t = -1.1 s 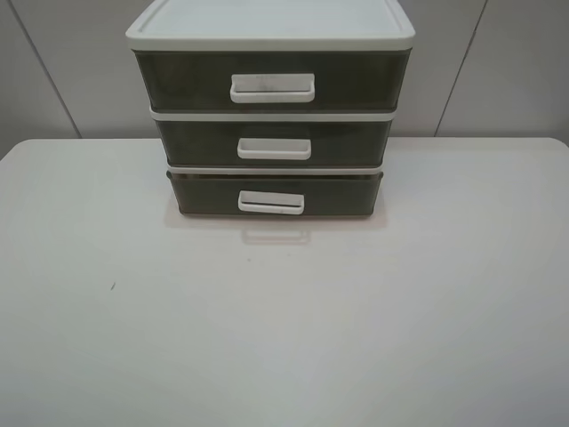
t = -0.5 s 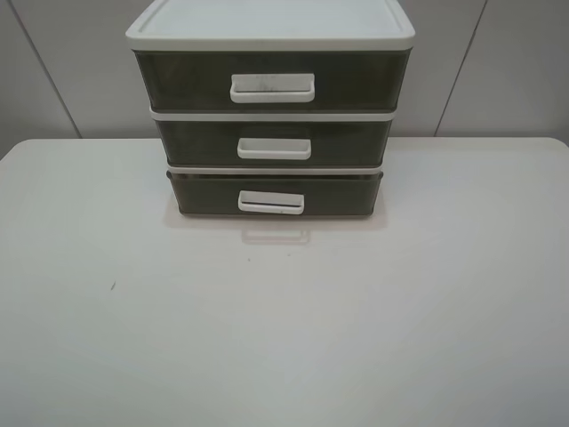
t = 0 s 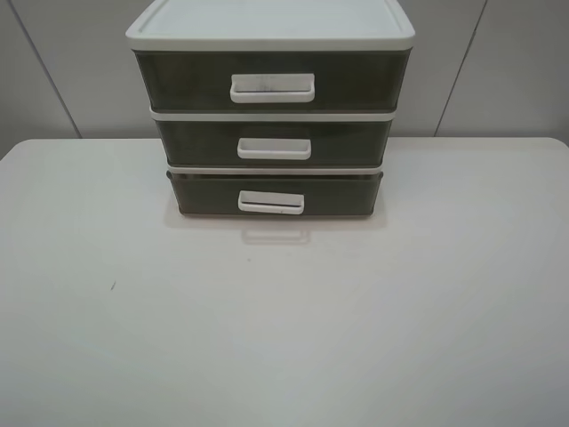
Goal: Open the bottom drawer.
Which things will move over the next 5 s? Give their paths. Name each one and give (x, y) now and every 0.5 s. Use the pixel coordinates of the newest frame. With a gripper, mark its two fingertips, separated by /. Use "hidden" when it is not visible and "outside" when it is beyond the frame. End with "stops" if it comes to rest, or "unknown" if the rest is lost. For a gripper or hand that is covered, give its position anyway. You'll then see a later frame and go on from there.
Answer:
black robot gripper: outside (519, 123)/(567, 43) (406, 182)/(449, 103) (332, 270)/(340, 200) (296, 278)/(299, 211) (266, 274)/(276, 211) (268, 258)/(281, 201) (274, 242)/(288, 192) (272, 242)/(284, 196) (270, 242)/(280, 200) (270, 231)/(276, 206)

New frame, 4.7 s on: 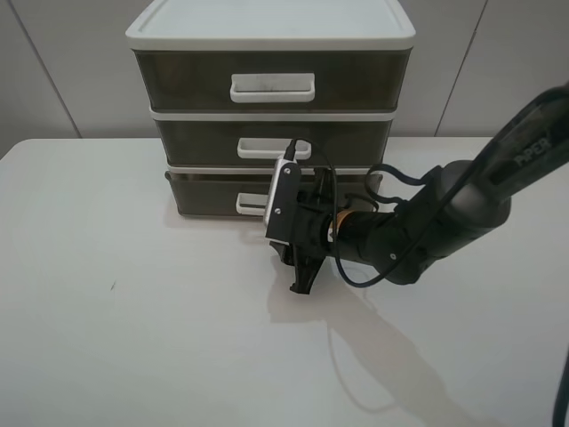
translucent brown drawer with white handle: (274, 184) (273, 186) (271, 203) (270, 216) (269, 226) stops
black robot gripper: (269, 242)/(278, 202) (271, 223)/(274, 210) (268, 245)/(270, 234) (267, 265)/(269, 254) (266, 280)/(267, 269) (267, 300)/(270, 269) (273, 316)/(277, 252) (289, 264)/(313, 200) (389, 199)/(405, 165) outside outside

